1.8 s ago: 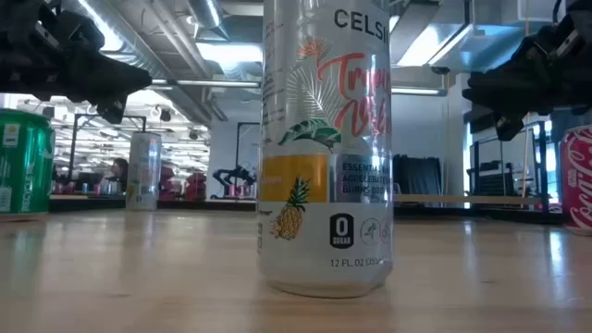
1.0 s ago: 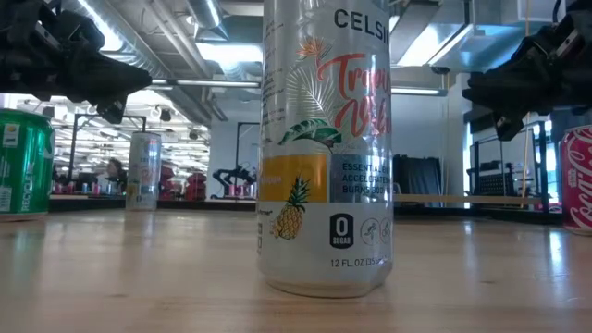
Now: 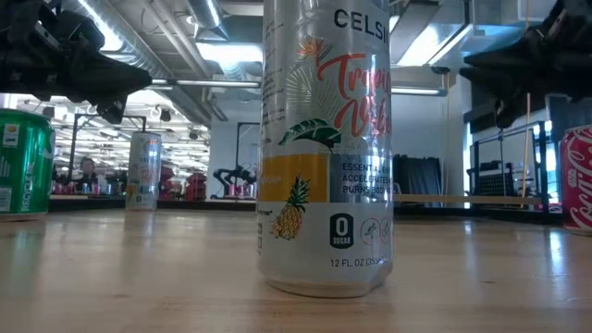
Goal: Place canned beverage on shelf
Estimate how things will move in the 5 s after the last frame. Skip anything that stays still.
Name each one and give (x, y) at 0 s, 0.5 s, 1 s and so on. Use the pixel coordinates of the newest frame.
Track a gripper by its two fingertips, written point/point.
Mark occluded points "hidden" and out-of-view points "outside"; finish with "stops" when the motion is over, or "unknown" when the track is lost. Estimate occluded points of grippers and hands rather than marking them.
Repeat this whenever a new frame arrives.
robot's left gripper: (149, 79)/(146, 76) (154, 32)/(152, 28) (166, 25)/(165, 21) (173, 24)/(172, 19) (172, 17)/(171, 13) stops
robot's right gripper: (464, 63)/(460, 72) (461, 55)/(459, 64) (417, 19)/(418, 27) outside (289, 40)/(305, 56) (284, 74)/(309, 93) (289, 123)/(318, 136) (297, 153)/(326, 160) (304, 156)/(325, 160) (355, 91)/(372, 98) (410, 81)/(424, 82)

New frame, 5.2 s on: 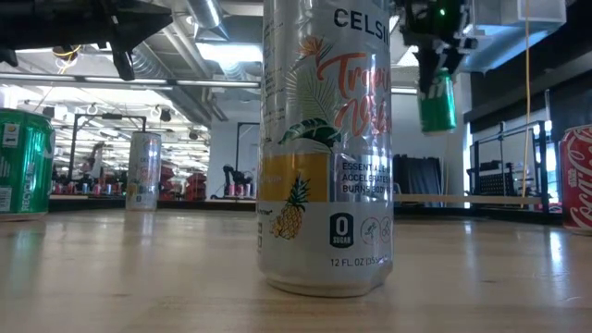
green Sprite can: (437, 101) (446, 142) (450, 154) (455, 167) stops
robot's left gripper: (172, 17)/(171, 12) (170, 11)/(169, 6) (170, 12)/(169, 7) (171, 13)/(169, 8) (171, 13)/(169, 8) (171, 13)/(169, 8) (176, 33)/(172, 17) (173, 56)/(162, 31) (114, 66)/(117, 41) (101, 83)/(112, 63) (124, 81)/(132, 56)
robot's right gripper: (425, 92)/(439, 91) (433, 131)/(450, 131) (442, 153)/(461, 152) (441, 157)/(462, 155) (441, 159)/(466, 156) (434, 137)/(459, 135) (374, 81)/(392, 96) (345, 49)/(363, 71) (347, 38)/(361, 64) (360, 34)/(364, 59) (366, 43)/(367, 62)

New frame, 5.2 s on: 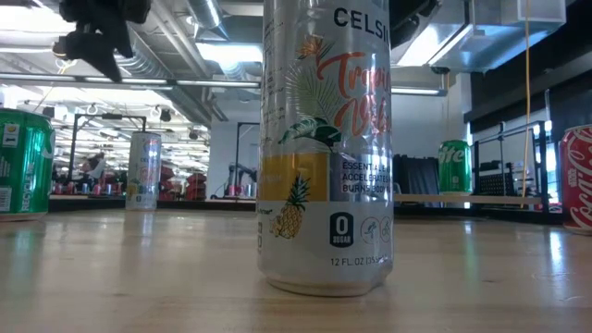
green Sprite can: (16, 165) (16, 165) (16, 165) (53, 146) (90, 126) (127, 107) (168, 143) (197, 163) (199, 162) (194, 163) (193, 163)
robot's left gripper: (119, 83)/(128, 59) (76, 102)/(98, 86) (39, 100)/(64, 90) (7, 125)/(33, 118) (12, 142)/(24, 132) (124, 96)/(120, 71) (190, 128)/(168, 110) (212, 143)/(178, 124) (197, 90)/(157, 56) (128, 65)/(92, 19) (133, 124)/(109, 78)
robot's right gripper: (368, 44)/(367, 62) (368, 43)/(367, 62) (366, 41)/(366, 61) (364, 39)/(364, 60) (364, 32)/(363, 58) (413, 15)/(400, 48) (426, 43)/(412, 70) (425, 51)/(414, 80) (400, 31)/(392, 65) (312, 23)/(322, 66) (242, 105)/(271, 132)

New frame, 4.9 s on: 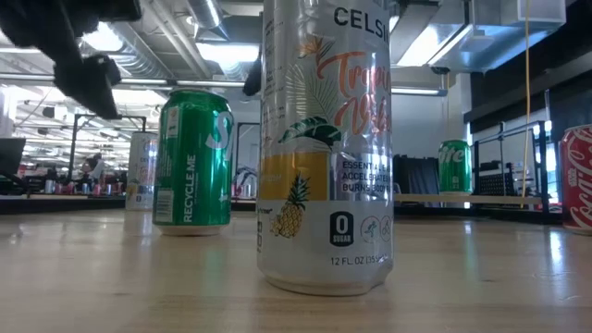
green Sprite can: (193, 163) (190, 162) (188, 162) (187, 162) (198, 154) (252, 112) hidden hidden (473, 153) (476, 158) (479, 163)
robot's left gripper: (115, 119)/(82, 71) (163, 143)/(160, 116) (153, 154)/(153, 140) (100, 111)/(70, 63) (86, 108)/(46, 55) (95, 109)/(61, 57) (143, 88)/(140, 38) (182, 96)/(192, 59) (203, 89)/(214, 54) (206, 85)/(217, 50) (207, 84)/(218, 47)
robot's right gripper: (247, 95)/(275, 124) (230, 115)/(262, 140) (243, 110)/(271, 140) (177, 38)/(213, 81) (163, 106)/(205, 138) (216, 78)/(234, 101) (340, 29)/(338, 43) (427, 85)/(435, 92) (452, 130)/(466, 131) (455, 143)/(472, 143) (450, 140)/(477, 141)

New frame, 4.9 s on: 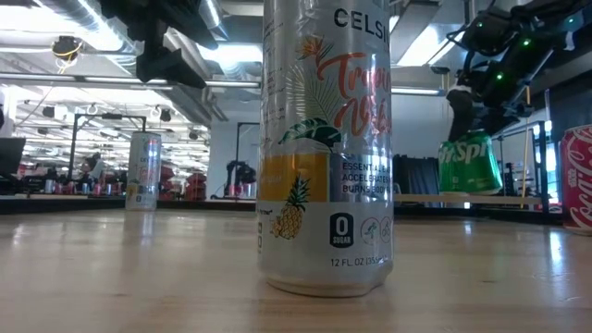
robot's left gripper: (206, 85)/(217, 49) (208, 82)/(218, 44) (212, 75)/(221, 34) (223, 53)/(239, 27) (244, 99)/(256, 85) (266, 118)/(274, 105) (270, 134)/(279, 125) (273, 149)/(281, 142) (268, 141)/(273, 137) (293, 104)/(297, 91) (324, 125)/(331, 113)
robot's right gripper: (449, 141)/(475, 142) (450, 110)/(475, 113) (422, 69)/(440, 85) (360, 24)/(370, 51) (346, 39)/(359, 66) (342, 54)/(358, 76) (341, 69)/(350, 87) (341, 69)/(351, 90) (337, 70)/(346, 91) (346, 64)/(343, 88) (365, 80)/(351, 102)

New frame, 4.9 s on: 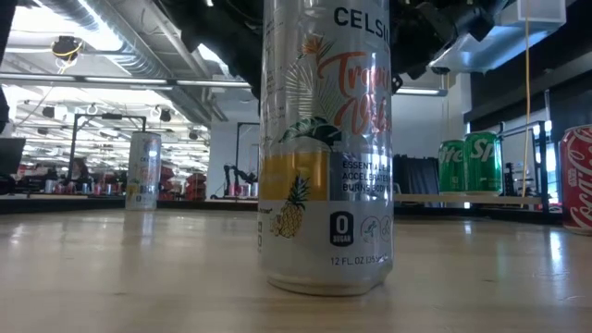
white Celsius can: hidden hidden hidden hidden (378, 111) (402, 127) (418, 151) (420, 157) stops
robot's left gripper: (322, 126)/(330, 114) (328, 112)/(337, 90) (254, 65)/(253, 35) (234, 54)/(231, 20) (230, 27)/outside (247, 18)/outside (251, 14)/outside (251, 17)/outside (251, 17)/outside (248, 21)/outside (231, 29)/outside
robot's right gripper: (366, 78)/(352, 100) (364, 70)/(349, 99) (317, 73)/(315, 100) (313, 113)/(316, 126) (362, 55)/(362, 68) (390, 97)/(393, 102) (405, 124)/(411, 127) (406, 135)/(413, 138) (406, 131)/(420, 136) (399, 71)/(412, 85) (385, 16)/(393, 59)

